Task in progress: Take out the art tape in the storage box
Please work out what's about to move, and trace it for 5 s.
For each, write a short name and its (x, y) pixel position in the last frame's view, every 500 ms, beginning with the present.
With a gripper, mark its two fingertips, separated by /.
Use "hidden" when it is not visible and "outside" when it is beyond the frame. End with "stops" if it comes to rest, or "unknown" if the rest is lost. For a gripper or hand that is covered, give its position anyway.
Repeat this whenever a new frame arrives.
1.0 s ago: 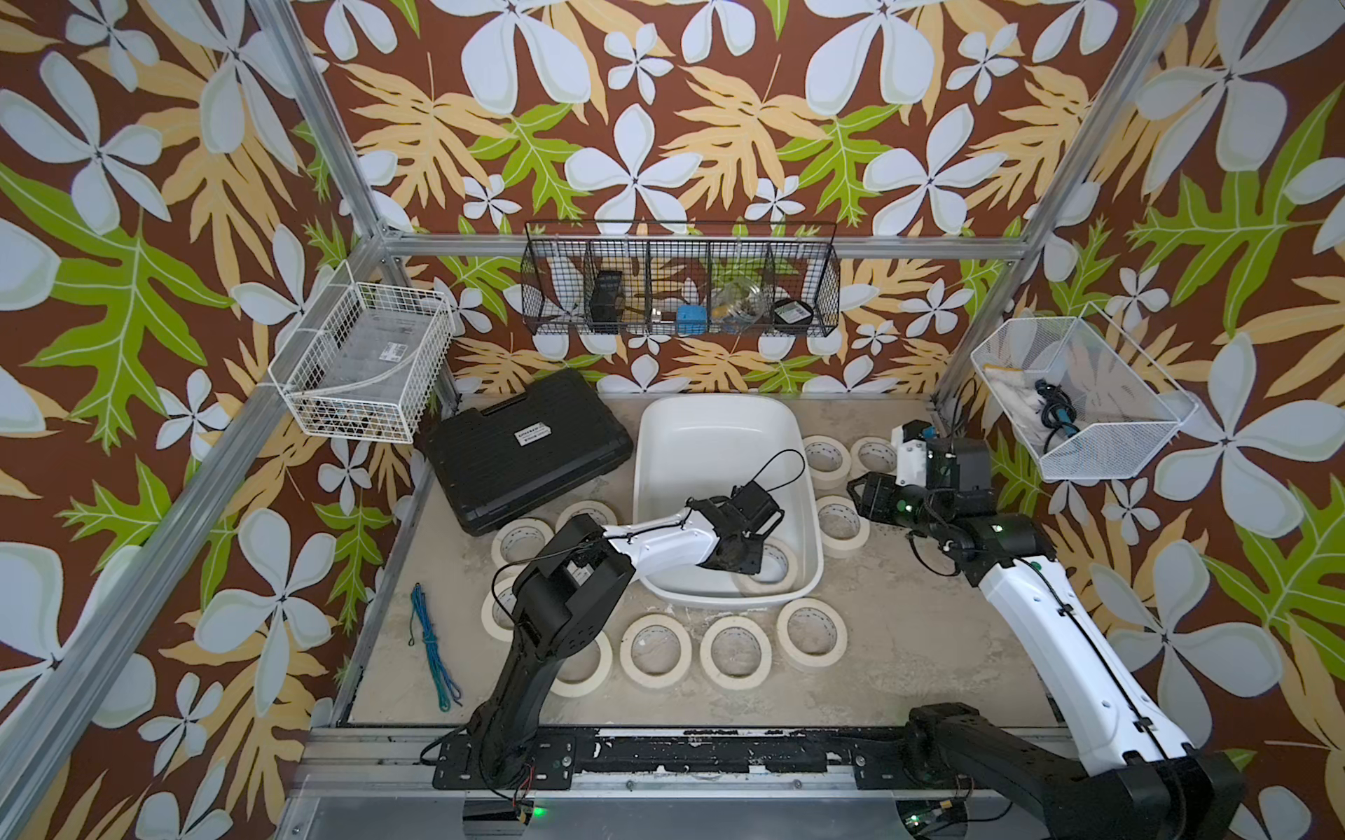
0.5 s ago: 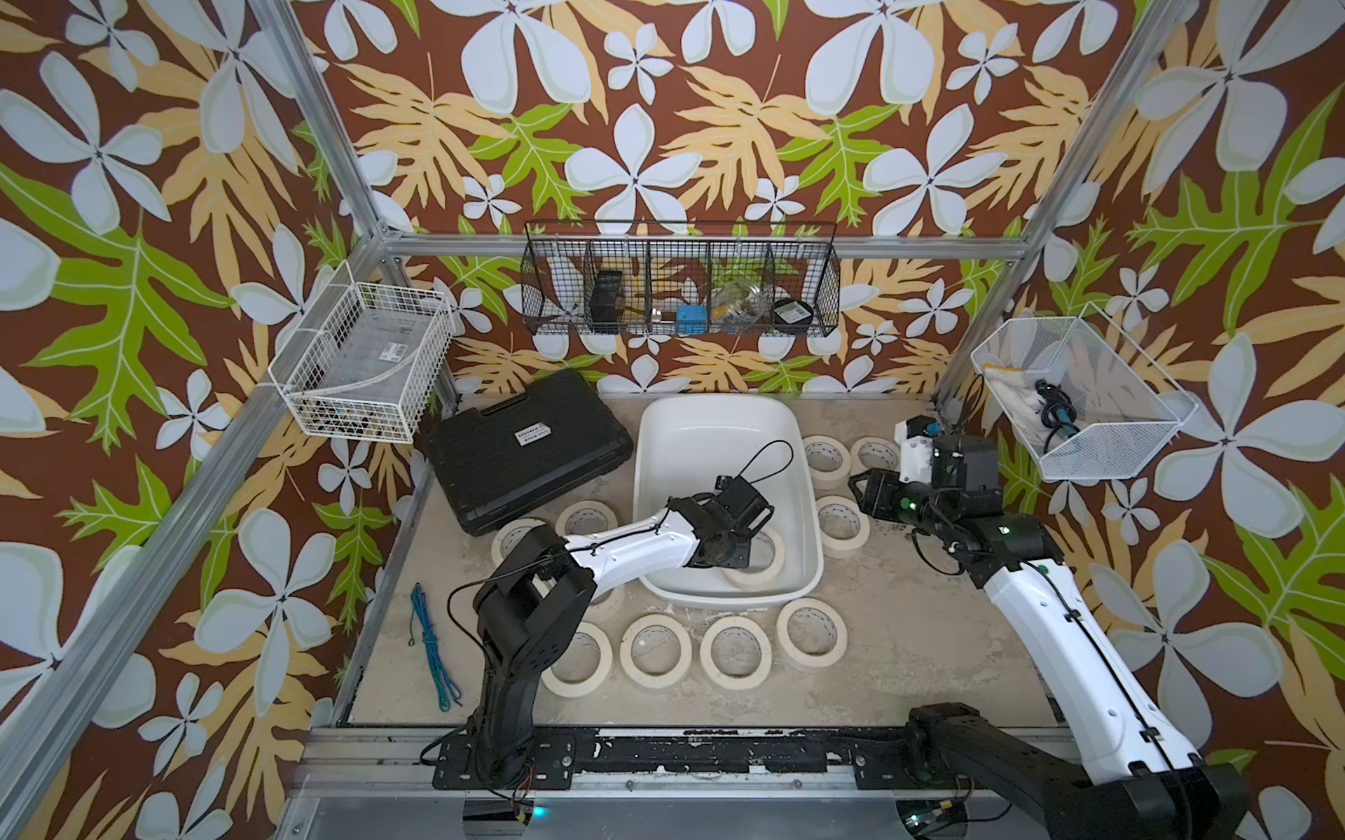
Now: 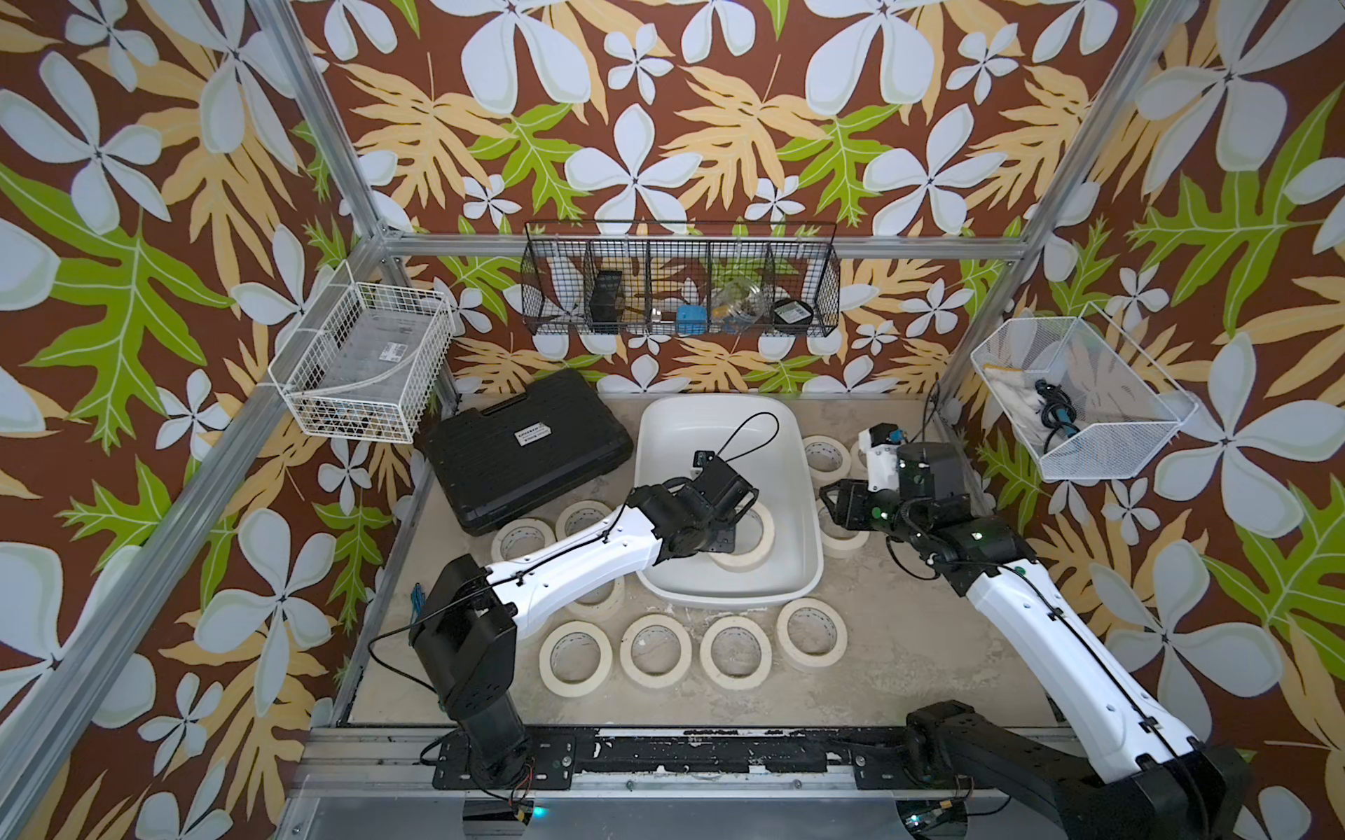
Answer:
cream masking tape roll: (738, 533) (725, 527) (718, 532) (716, 534) (716, 534) (740, 516) (834, 486) (894, 528) (903, 546) stops
left gripper: (712, 544)/(725, 542) (698, 540)/(710, 538) (692, 545)/(705, 543) (689, 546)/(702, 544) (685, 546)/(704, 542) (680, 539)/(697, 522) stops
right gripper: (834, 521)/(820, 491) (782, 535)/(763, 506) (755, 541)/(736, 511) (740, 543)/(725, 517) (743, 536)/(731, 522) (769, 519)/(757, 511) (864, 497)/(851, 495) (918, 545)/(906, 543) (920, 566)/(907, 559) (920, 572)/(907, 564) (917, 561)/(903, 550)

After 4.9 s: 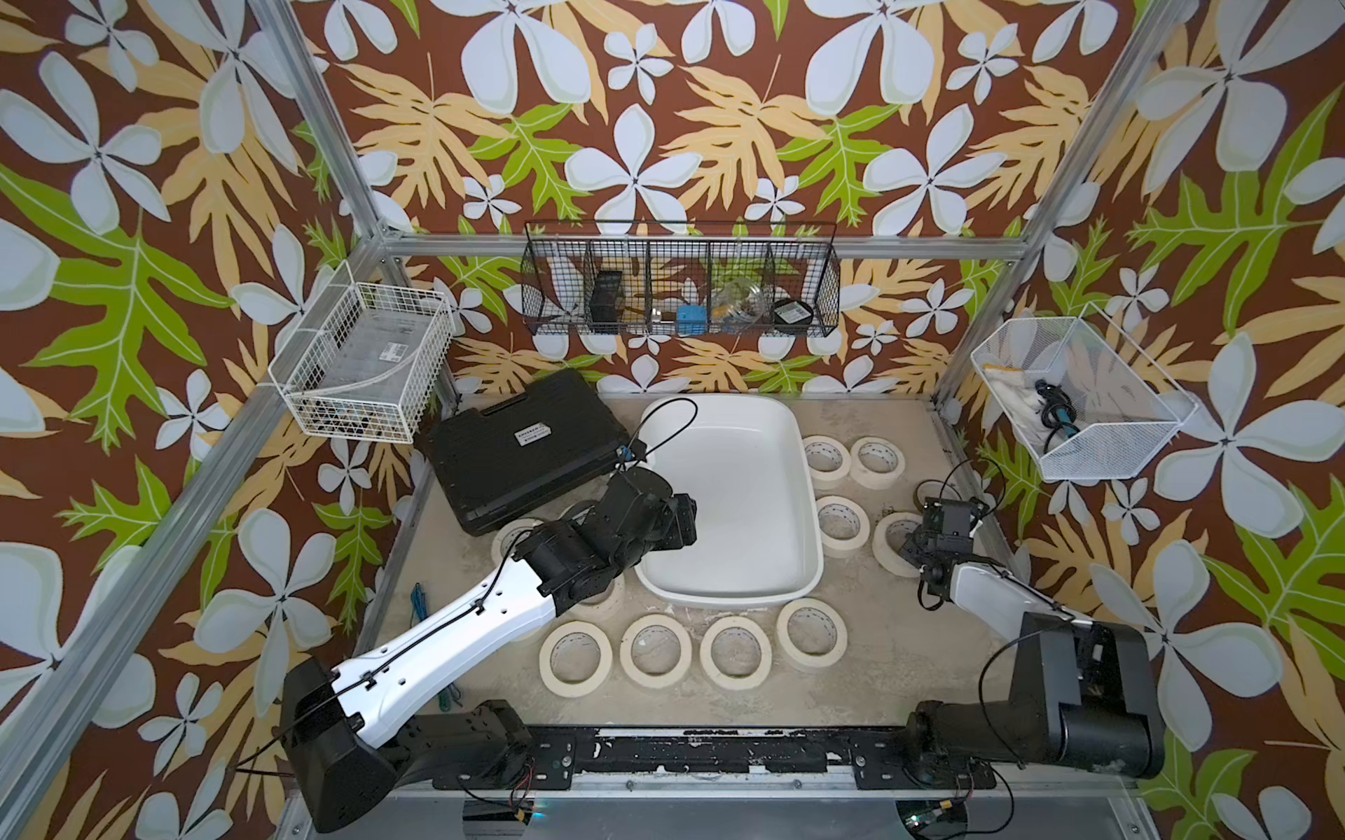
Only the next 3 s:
left gripper: (677, 542)/(693, 523) (672, 544)/(689, 525) (656, 535)/(675, 517) (555, 514)/(603, 514) (479, 554)/(546, 540) (492, 532)/(553, 519) (492, 519)/(553, 504)
right gripper: (918, 561)/(906, 552) (912, 561)/(897, 544) (906, 548)/(889, 527) (878, 548)/(866, 514) (857, 559)/(866, 521) (851, 551)/(861, 510) (849, 548)/(860, 506)

